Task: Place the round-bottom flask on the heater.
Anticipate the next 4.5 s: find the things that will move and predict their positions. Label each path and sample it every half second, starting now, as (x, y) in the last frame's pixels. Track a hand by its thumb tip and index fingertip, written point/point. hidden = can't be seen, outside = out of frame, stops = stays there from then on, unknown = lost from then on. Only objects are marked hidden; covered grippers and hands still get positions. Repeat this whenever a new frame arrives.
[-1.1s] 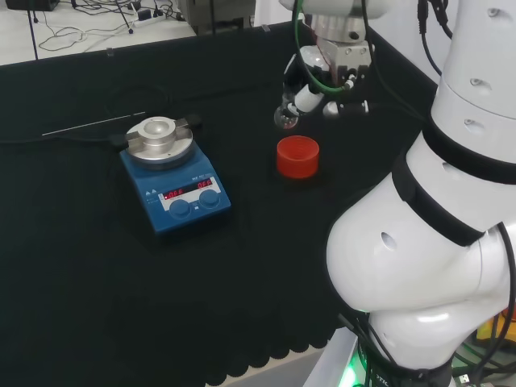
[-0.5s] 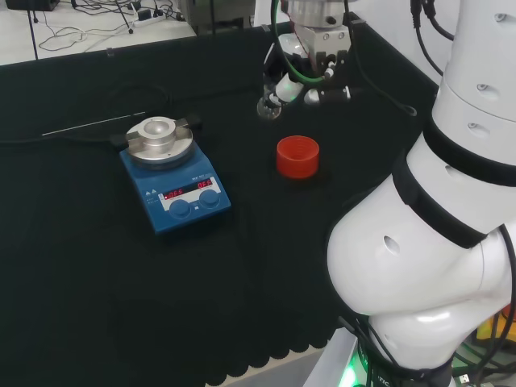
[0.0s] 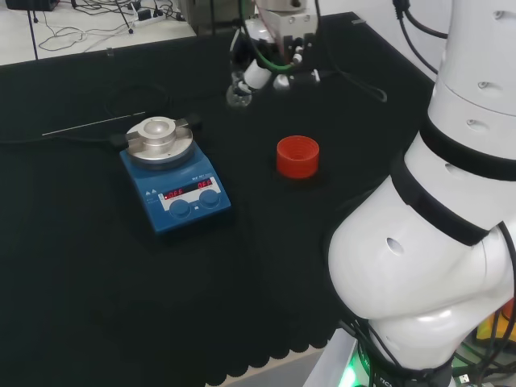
clear round-bottom flask: (239, 91) (202, 89) (175, 97) (162, 105) (157, 111) (156, 114) (155, 117) (155, 119) stops
five-fingered robot hand: (241, 89)/(237, 75) (204, 87)/(199, 73) (177, 93)/(170, 80) (165, 100)/(156, 86) (160, 106)/(151, 91) (159, 109)/(151, 94) (157, 112)/(149, 96) stops

